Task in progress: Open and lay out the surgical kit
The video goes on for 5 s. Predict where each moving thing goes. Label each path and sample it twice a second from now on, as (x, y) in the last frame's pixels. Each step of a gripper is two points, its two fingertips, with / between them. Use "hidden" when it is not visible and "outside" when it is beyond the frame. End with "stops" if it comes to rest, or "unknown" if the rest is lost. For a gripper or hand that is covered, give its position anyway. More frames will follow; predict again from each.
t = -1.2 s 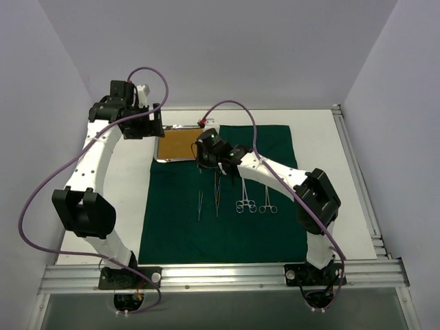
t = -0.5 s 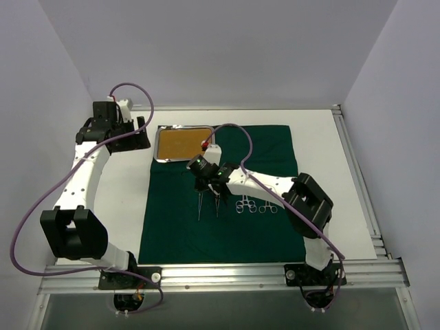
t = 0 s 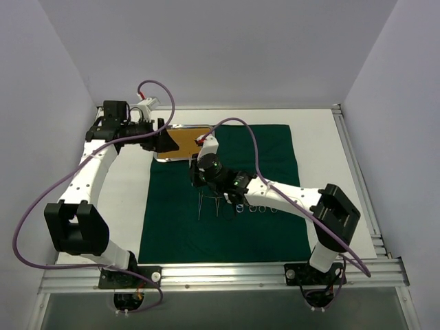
steel tweezers: (191, 173) (189, 168) (185, 168) (185, 166) (186, 166) (193, 165) (199, 184) (201, 186) stops
robot's left gripper: (168, 144)/(179, 147) (180, 146)/(182, 151) (182, 146)/(183, 150) (183, 149)/(183, 149) (185, 149)/(185, 149) (179, 143)/(186, 150) (146, 139)/(164, 141) stops
robot's right gripper: (188, 172)/(190, 171) (185, 166)/(186, 166) (180, 166)/(182, 165) (178, 163)/(186, 159) (180, 158)/(182, 157) (188, 156)/(190, 155) (198, 178)/(200, 178) (203, 180)/(205, 180) stops

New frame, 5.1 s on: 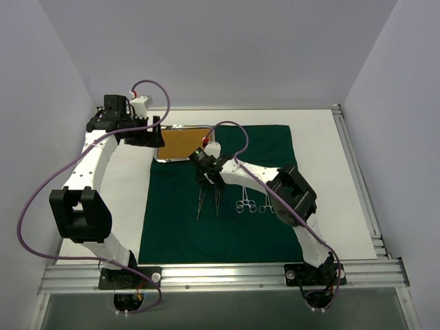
robot's left gripper: (146, 142)/(164, 144) (146, 142)/(164, 144) (146, 142)/(164, 144) (146, 142)/(164, 144) (146, 142)/(164, 144) (146, 143)/(165, 145) (147, 143)/(165, 145) (147, 143)/(165, 145) (147, 144)/(165, 146) (146, 145)/(164, 147) (121, 148)/(141, 147)
robot's right gripper: (201, 181)/(203, 181) (205, 178)/(206, 179) (205, 179)/(206, 180) (203, 180)/(205, 180) (202, 179)/(203, 179) (202, 181)/(204, 181) (201, 182)/(203, 183) (200, 182)/(204, 183) (199, 181)/(205, 182) (189, 169)/(212, 170) (269, 121)/(292, 130)

